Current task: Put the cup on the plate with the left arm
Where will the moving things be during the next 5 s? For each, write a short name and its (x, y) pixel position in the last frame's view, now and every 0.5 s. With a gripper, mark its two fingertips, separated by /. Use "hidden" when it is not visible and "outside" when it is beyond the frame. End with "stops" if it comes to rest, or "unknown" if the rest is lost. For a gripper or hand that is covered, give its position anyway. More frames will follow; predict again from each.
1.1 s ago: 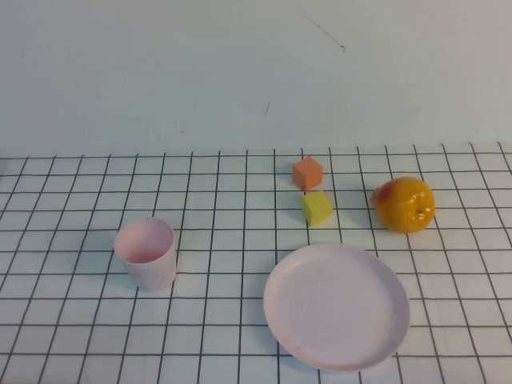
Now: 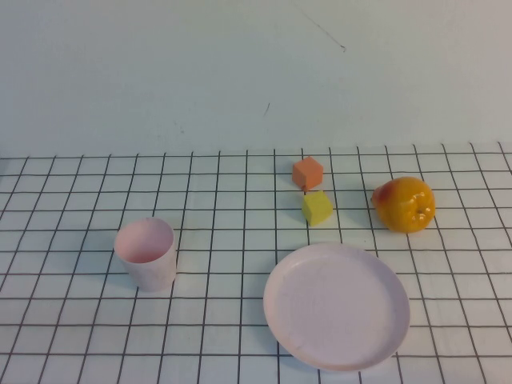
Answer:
pink cup: (146, 254) (146, 254) (146, 254) (146, 254) (146, 254) (159, 248) (243, 240) (327, 276) (342, 285) (346, 286) (346, 286)
robot's left gripper: outside outside outside (41, 199)/(76, 197) (104, 210)/(141, 216) (122, 242)/(131, 243) (224, 223)/(225, 223) (313, 274)/(313, 274) (310, 236)/(342, 253) (270, 54)/(271, 54) outside

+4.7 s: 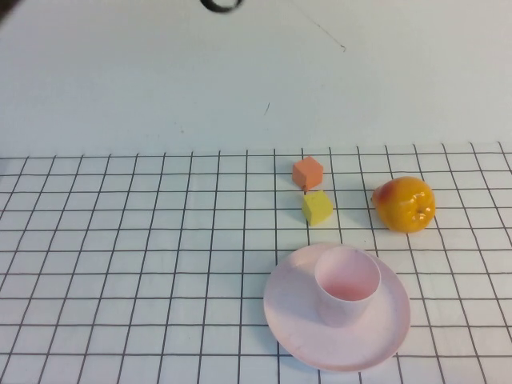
robot's left gripper: outside outside (118, 161)/(118, 161) (44, 173)/(45, 173) outside outside outside outside outside outside outside

